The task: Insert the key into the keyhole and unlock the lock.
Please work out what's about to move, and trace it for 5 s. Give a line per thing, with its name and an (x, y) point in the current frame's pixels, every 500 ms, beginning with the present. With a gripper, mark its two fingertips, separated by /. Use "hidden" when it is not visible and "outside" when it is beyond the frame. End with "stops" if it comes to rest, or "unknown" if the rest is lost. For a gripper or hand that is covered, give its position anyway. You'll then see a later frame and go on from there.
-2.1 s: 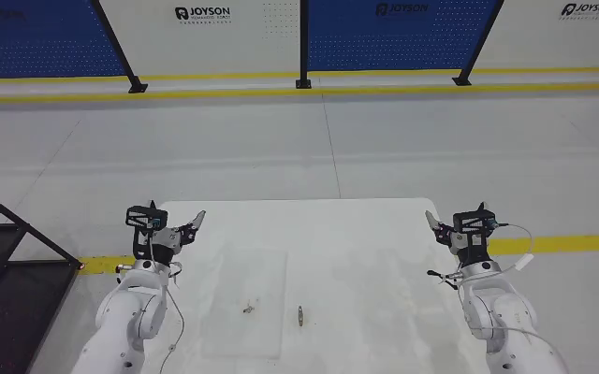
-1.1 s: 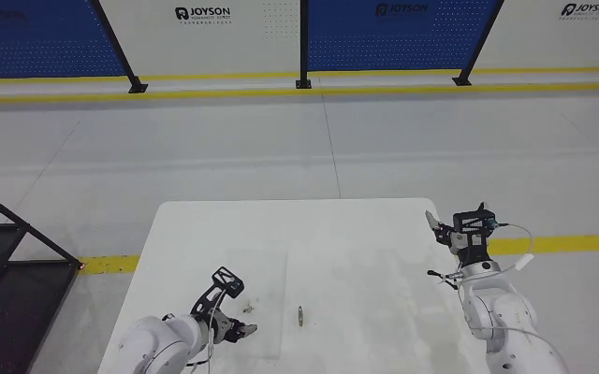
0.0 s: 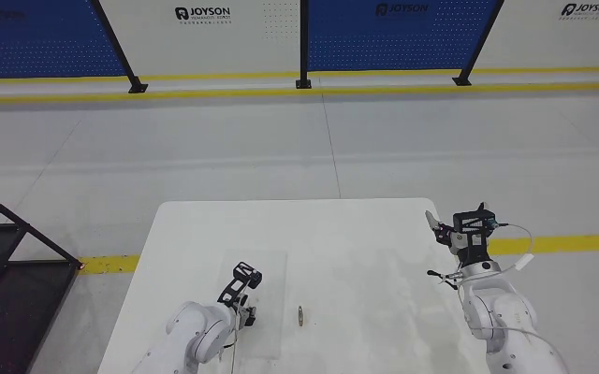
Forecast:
small metal key: (248, 309) (248, 308) (245, 294) (242, 281) (240, 270) (240, 270) (240, 270) (240, 268) (241, 263) (242, 257) (246, 260)
brass padlock: (300, 316) (300, 316) (300, 316) (300, 316) (300, 316) (300, 316) (300, 316) (304, 309) (313, 291) (322, 274) (324, 270)
robot's left gripper: (241, 301)/(257, 312) (247, 302)/(248, 303) (249, 294)/(249, 294) (245, 267)/(246, 268) (239, 266)/(239, 266) (239, 266)/(239, 266) (239, 266)/(239, 266) (239, 266)/(239, 266) (236, 255)/(236, 255) (238, 253)/(238, 253) (240, 251)/(240, 251)
robot's right gripper: (422, 210)/(482, 203) (422, 210)/(482, 203) (422, 210)/(482, 203) (417, 213)/(476, 204) (323, 312)/(357, 263) (292, 351)/(322, 300) (288, 332)/(312, 298) (297, 310)/(300, 307) (310, 277)/(310, 276) (316, 269)/(317, 268) (313, 269)/(314, 268)

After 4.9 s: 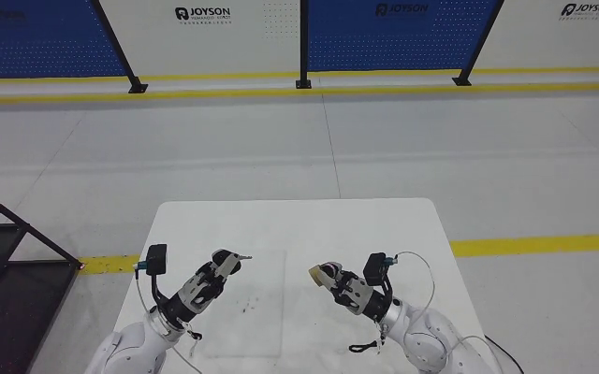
small metal key: (242, 257) (259, 272) (274, 265) (292, 264) (302, 257) (306, 255) (308, 255) (310, 255) (313, 256) stops
brass padlock: (322, 274) (334, 256) (329, 252) stops
robot's left gripper: (238, 253)/(238, 253) (253, 267)/(253, 267) (268, 261)/(268, 261) (288, 260)/(288, 260) (297, 253)/(297, 253) (300, 252)/(300, 252) (301, 252)/(301, 252) (303, 252)/(303, 253) (308, 253)/(308, 255) (303, 248)/(306, 258) (309, 256)/(309, 256)
robot's right gripper: (316, 269)/(316, 268) (330, 249)/(329, 248) (325, 245)/(325, 244) stops

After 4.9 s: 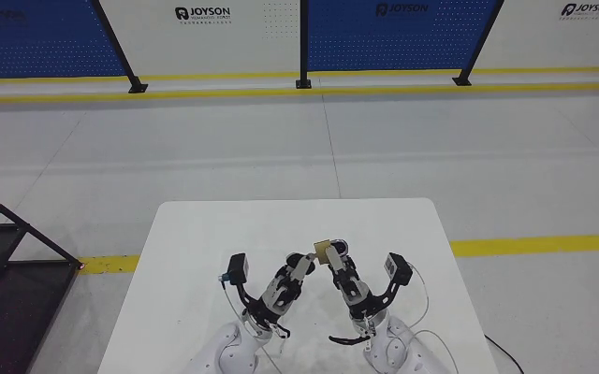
small metal key: (316, 255) (316, 256) (319, 258) (321, 260) (318, 264) (313, 266) stops
robot's left gripper: (308, 255)/(309, 255) (309, 256)/(310, 256) (312, 260)/(313, 261) (303, 251)/(310, 270) (304, 265)/(305, 276) (307, 265)/(308, 273) (309, 269)/(309, 269) stops
robot's right gripper: (326, 243)/(326, 242) (324, 244)/(324, 244) (324, 246)/(324, 245) (328, 246)/(328, 246) (325, 252)/(325, 251) (319, 254)/(319, 253) stops

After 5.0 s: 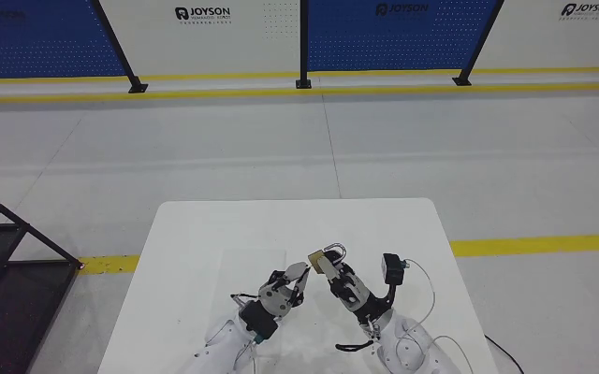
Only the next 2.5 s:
small metal key: (312, 266) (317, 259) (311, 260) (295, 287) (294, 294) (295, 295)
brass padlock: (326, 258) (330, 253) (322, 253) (302, 279) (299, 286) (299, 287)
robot's left gripper: (309, 265)/(310, 266) (297, 259)/(314, 277) (245, 252)/(263, 298) (215, 251)/(219, 283) (209, 249)/(214, 280) (209, 249)/(214, 280)
robot's right gripper: (317, 255)/(317, 254) (323, 249)/(323, 249) (317, 246)/(317, 246) (292, 276)/(292, 276) (285, 289)/(289, 287) (277, 294)/(310, 276)

